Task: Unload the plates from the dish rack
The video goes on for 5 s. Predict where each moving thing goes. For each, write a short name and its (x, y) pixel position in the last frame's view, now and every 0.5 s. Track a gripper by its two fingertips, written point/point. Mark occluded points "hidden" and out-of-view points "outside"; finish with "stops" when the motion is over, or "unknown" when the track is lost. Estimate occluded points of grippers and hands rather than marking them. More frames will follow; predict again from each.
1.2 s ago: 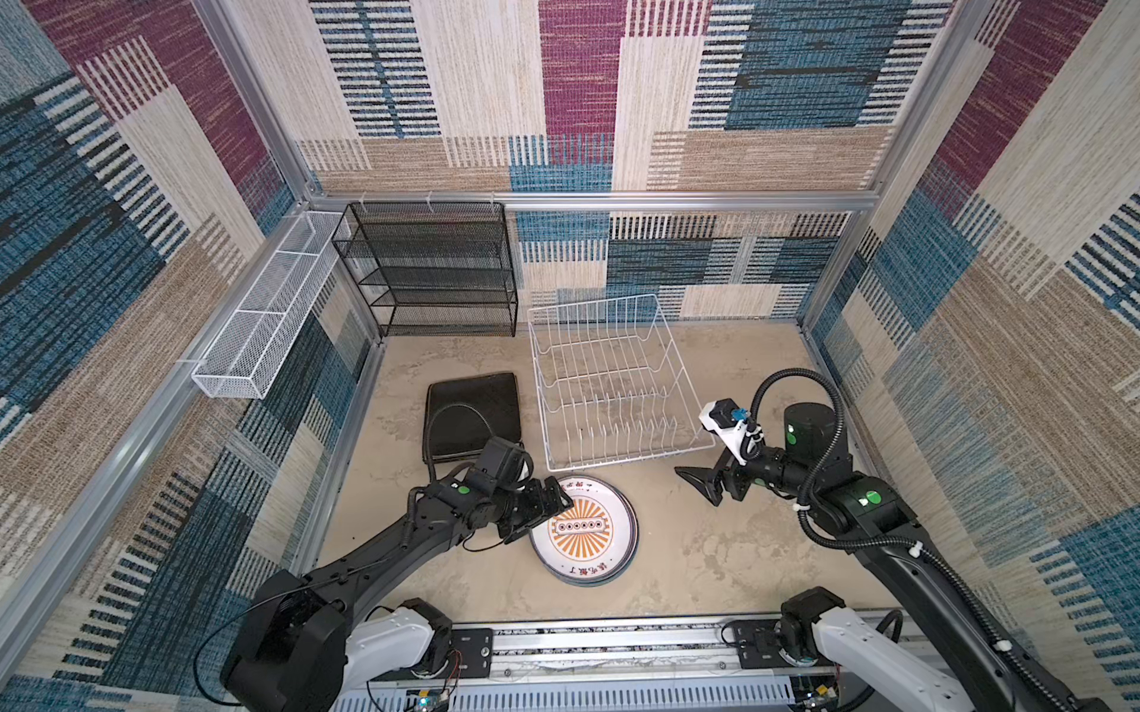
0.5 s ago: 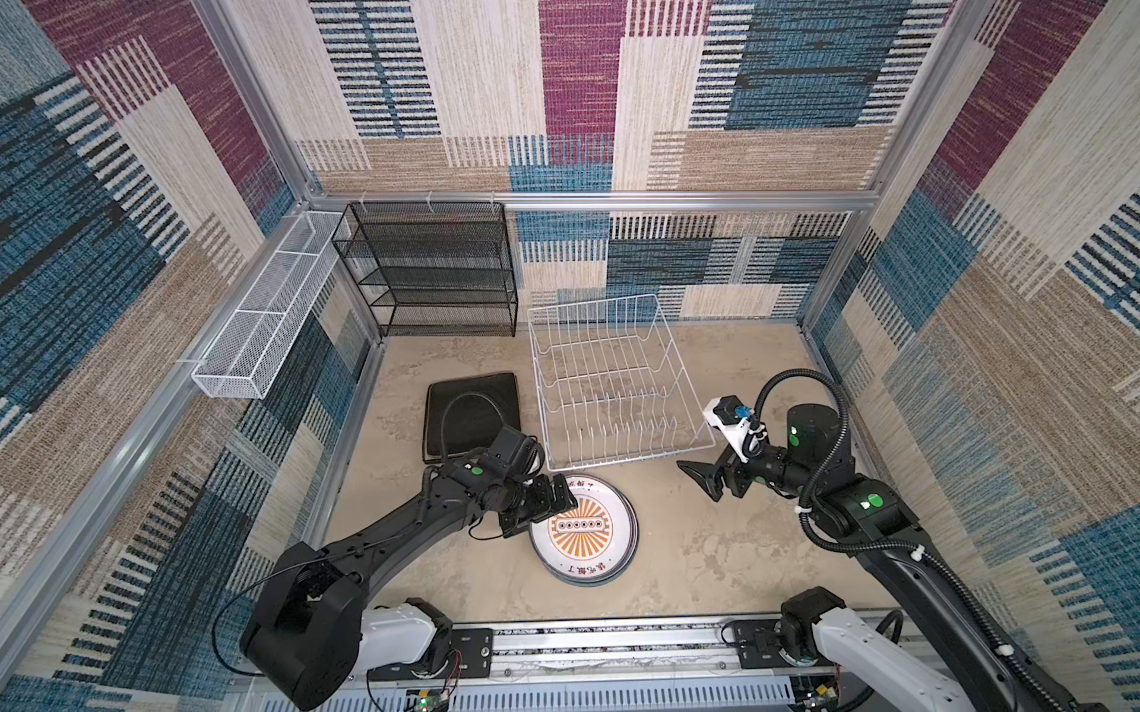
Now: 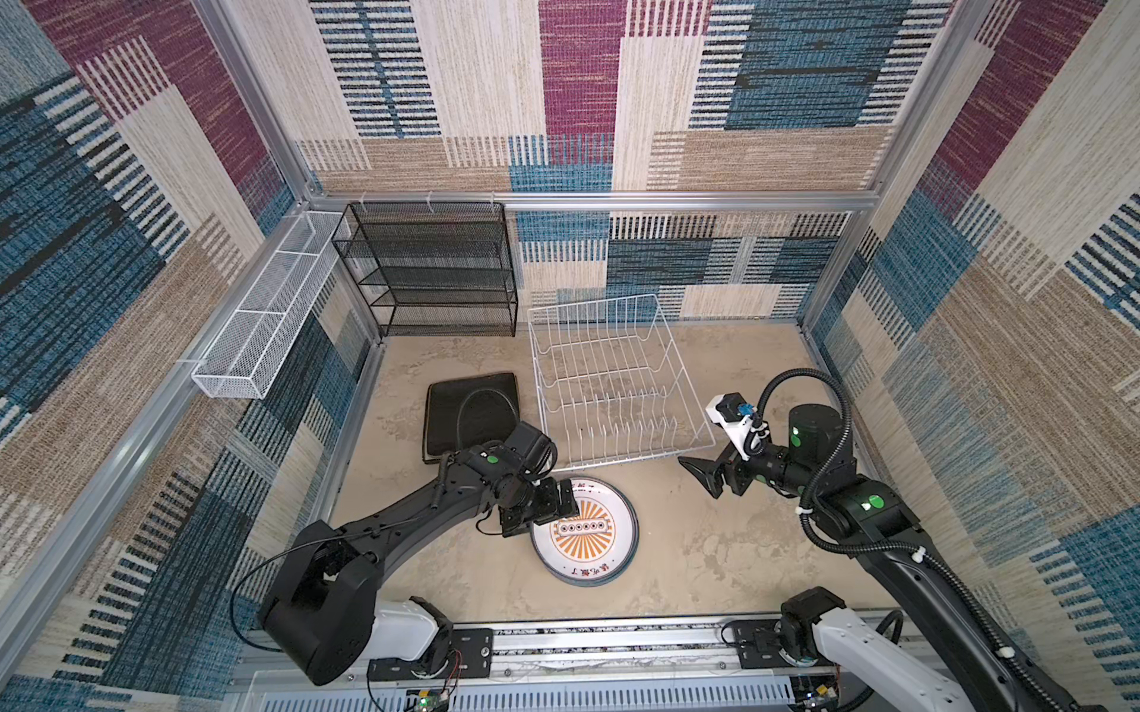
robot's left gripper: (534, 528)/(578, 513) (526, 526)/(571, 512) (462, 500)/(513, 486) (407, 476)/(462, 468) (405, 471)/(456, 461) (411, 449)/(459, 441) (416, 440)/(462, 433) (418, 431)/(462, 425) (421, 431)/(465, 425) (420, 430)/(465, 425) (441, 428)/(461, 427)
robot's right gripper: (679, 459)/(711, 420) (679, 459)/(711, 420) (711, 412)/(762, 394) (763, 419)/(815, 431) (775, 431)/(822, 451) (769, 420)/(816, 437) (751, 421)/(797, 428) (744, 412)/(790, 416) (744, 412)/(789, 416) (743, 412)/(789, 416) (751, 412)/(760, 412)

